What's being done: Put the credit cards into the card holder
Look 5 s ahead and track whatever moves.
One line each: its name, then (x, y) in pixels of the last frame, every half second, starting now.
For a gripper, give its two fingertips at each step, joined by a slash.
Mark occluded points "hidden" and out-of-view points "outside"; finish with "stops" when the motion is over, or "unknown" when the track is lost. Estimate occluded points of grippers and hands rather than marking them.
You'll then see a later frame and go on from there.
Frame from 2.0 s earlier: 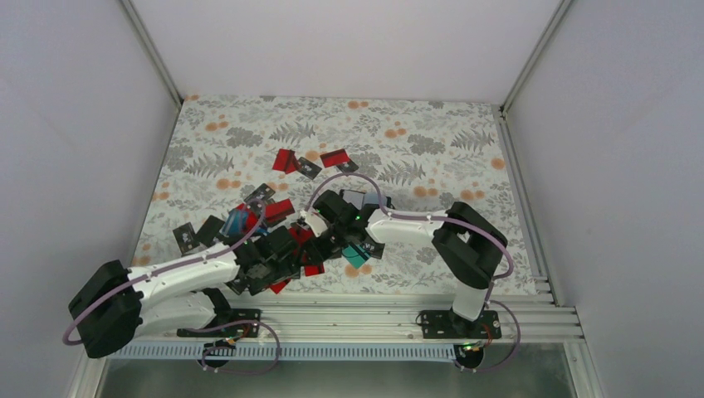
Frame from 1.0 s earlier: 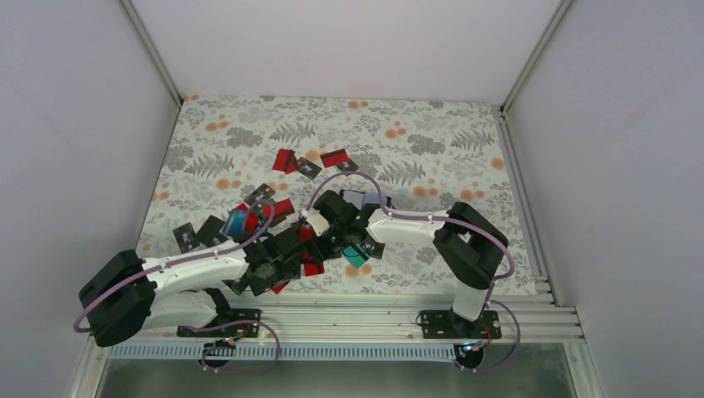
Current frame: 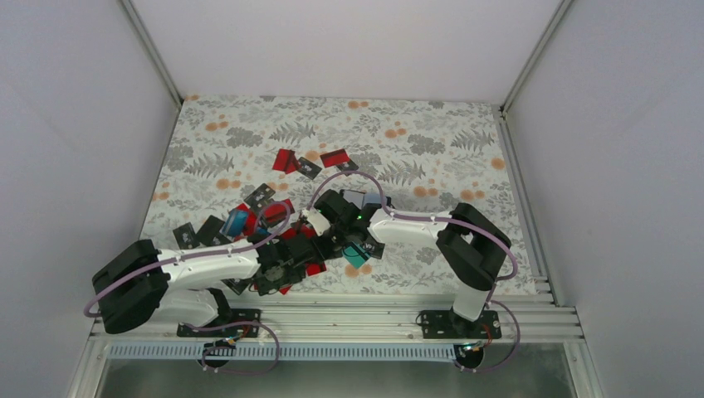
robot's left gripper: (270, 285)/(293, 278) (273, 285)/(297, 276) (274, 286)/(303, 274) (274, 286)/(301, 278) (292, 296)/(319, 291) (287, 279)/(316, 276) (262, 272)/(292, 267) (274, 274)/(302, 272) (289, 272)/(316, 272) (315, 271)/(341, 275) (332, 263)/(357, 267)
robot's right gripper: (301, 261)/(310, 255) (301, 261)/(310, 255) (305, 262)/(314, 256) (305, 262)/(314, 256) (310, 264)/(319, 258) (310, 250)/(319, 245) (316, 257)/(326, 252) (318, 265)/(329, 262) (316, 284)/(328, 285) (341, 280)/(355, 281) (357, 264)/(371, 267)

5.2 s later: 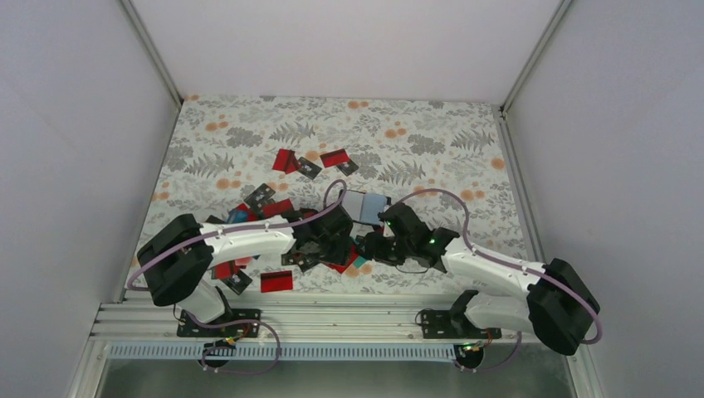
robot's left gripper: (328, 252)/(349, 257) (332, 260)/(336, 261) (332, 262)/(336, 263) (327, 259)/(332, 260) (328, 262)/(330, 263) (334, 264)/(334, 264) (326, 259)/(328, 260) (283, 253)/(305, 255) (270, 243)/(301, 240) (284, 229)/(306, 227) (292, 232)/(310, 229)
robot's right gripper: (356, 250)/(369, 254) (358, 243)/(371, 247) (355, 248)/(367, 252) (353, 248)/(365, 251) (351, 248)/(363, 251) (342, 253)/(354, 256) (346, 250)/(358, 250) (335, 239)/(348, 239) (324, 228)/(340, 227) (308, 228)/(322, 230) (301, 232)/(311, 237)

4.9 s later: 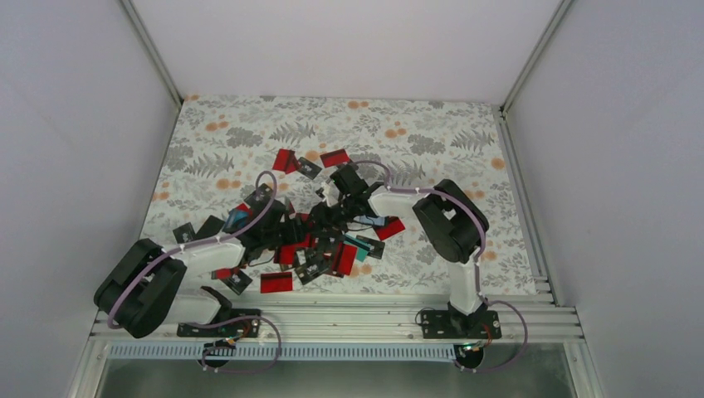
black card: (311, 269) (313, 272) (316, 273) (318, 277) (315, 282) (311, 286) (311, 286) (311, 287) (318, 289) (324, 294) (326, 301)
robot's left gripper: (290, 232)/(309, 229) (296, 249)/(309, 247) (274, 257)/(300, 255) (283, 273)/(310, 273) (294, 276)/(320, 282) (290, 281)/(319, 289) (299, 284)/(318, 289) (300, 288)/(316, 292) (299, 278)/(328, 288) (303, 277)/(326, 296) (307, 281)/(326, 301)
robot's right gripper: (301, 231)/(312, 236) (313, 231)/(326, 232) (330, 245)/(343, 245) (322, 263)/(336, 262) (327, 263)/(341, 262) (326, 262)/(341, 261) (329, 264)/(344, 262) (329, 263)/(344, 261) (336, 255)/(351, 254) (348, 261)/(364, 261) (353, 262)/(369, 262)

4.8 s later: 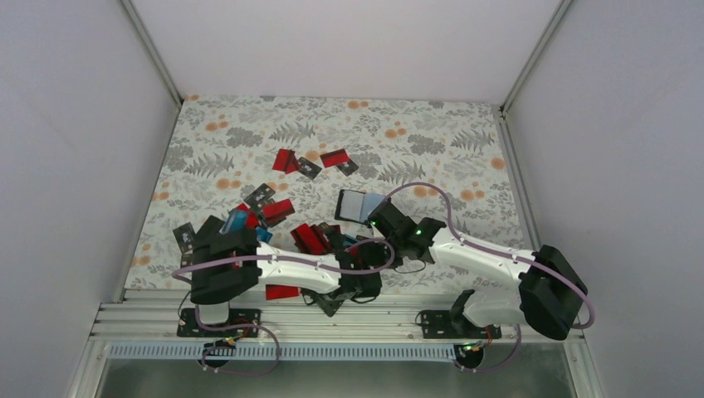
red credit card with lettering: (354, 261) (354, 261) (354, 261) (354, 261) (354, 261) (348, 205) (352, 188) (355, 192) (356, 198) stops
black card: (327, 301) (324, 300) (321, 302) (327, 296) (330, 281) stops
robot's left gripper: (305, 281)/(324, 301) (307, 281)/(322, 298) (308, 287)/(313, 294) (317, 281)/(318, 282) (321, 257)/(321, 257) (331, 204)/(331, 204) (347, 197)/(348, 197) (351, 203)/(351, 203) (352, 208)/(352, 208) stops
robot's right gripper: (354, 263)/(370, 263) (354, 261)/(370, 261) (353, 260)/(369, 260) (351, 253)/(367, 253) (365, 224)/(379, 225) (380, 193)/(390, 196) (373, 207)/(381, 211) (382, 209)/(389, 212) stops

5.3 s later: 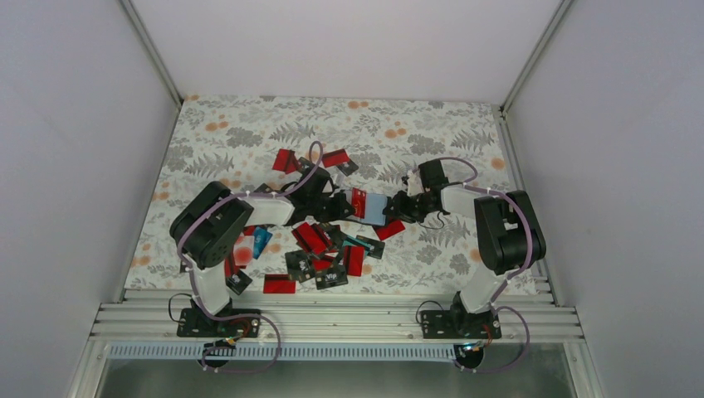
red credit card with lettering: (357, 202) (360, 203) (361, 204) (362, 204) (366, 205) (372, 206) (377, 207) (374, 209) (370, 211) stops
robot's left gripper: (354, 211)/(354, 211) (357, 212)/(357, 212) (358, 213)/(359, 213) (357, 214)/(357, 214) (361, 215)/(361, 215) (366, 215)/(366, 215) (369, 218)/(373, 217) (362, 218)/(382, 216) (351, 220)/(378, 219) (360, 203)/(364, 204) (357, 208)/(357, 208)

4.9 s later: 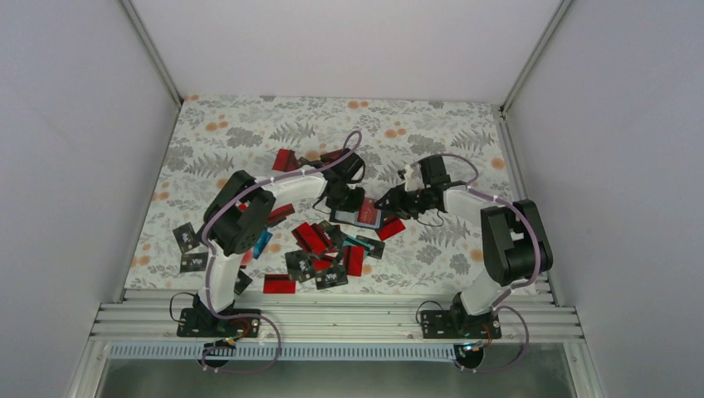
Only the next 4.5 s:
robot's left gripper: (357, 208)/(357, 208) (357, 209)/(358, 209) (358, 210)/(358, 210) (359, 210)/(359, 210) (359, 209)/(359, 209) (353, 211)/(353, 211) (321, 205)/(321, 205) (282, 245)/(297, 244) (291, 267)/(310, 268) (287, 268)/(319, 267)
robot's right gripper: (375, 206)/(382, 210) (374, 212)/(381, 217) (372, 211)/(379, 215) (370, 210)/(377, 215) (366, 205)/(372, 209) (364, 204)/(370, 208) (338, 193)/(345, 197) (331, 195)/(341, 198) (348, 240)/(359, 240) (347, 257)/(359, 255)

